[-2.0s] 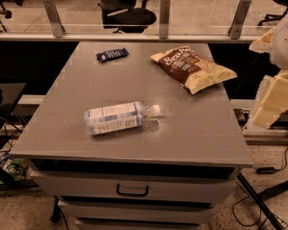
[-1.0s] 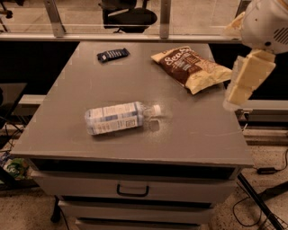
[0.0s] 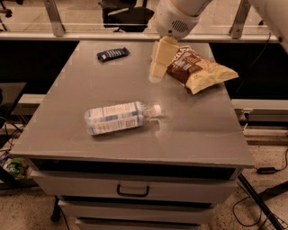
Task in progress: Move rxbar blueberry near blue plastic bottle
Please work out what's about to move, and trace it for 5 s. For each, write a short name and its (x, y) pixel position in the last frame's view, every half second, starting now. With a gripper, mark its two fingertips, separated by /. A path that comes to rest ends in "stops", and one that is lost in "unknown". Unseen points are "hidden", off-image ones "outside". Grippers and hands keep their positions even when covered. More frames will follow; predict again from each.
robot gripper: (154, 80)/(148, 26) (136, 75)/(132, 25) (123, 71)/(123, 26) (117, 69)/(118, 28) (115, 66)/(120, 28) (115, 63)/(123, 29) (116, 59)/(126, 30) (115, 56)/(125, 33) (112, 54)/(123, 37) (110, 59)/(120, 43) (107, 62)/(117, 46)

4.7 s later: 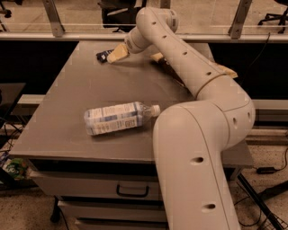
dark blue rxbar blueberry bar: (112, 55) (112, 55) (112, 55) (112, 54) (110, 53) (108, 53) (107, 53) (104, 54) (104, 54) (102, 60) (103, 69)
robot gripper: (109, 61)/(118, 45) (106, 62)/(117, 46) (106, 61)/(116, 47) (108, 60)/(115, 47) (111, 58)/(113, 49) (111, 58)/(113, 49) (111, 57)/(113, 49) (112, 57)/(111, 50) (112, 57)/(111, 50) (110, 61)/(109, 54) (111, 67)/(108, 60)

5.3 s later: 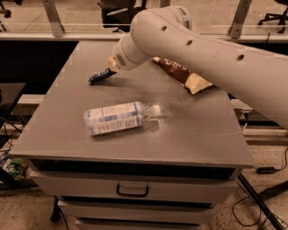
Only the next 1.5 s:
dark blue rxbar blueberry bar: (104, 75) (106, 83) (109, 92) (111, 97)
robot gripper: (112, 71)/(108, 65) (116, 76)/(111, 67) (119, 80)/(113, 70) (121, 84)/(114, 72)

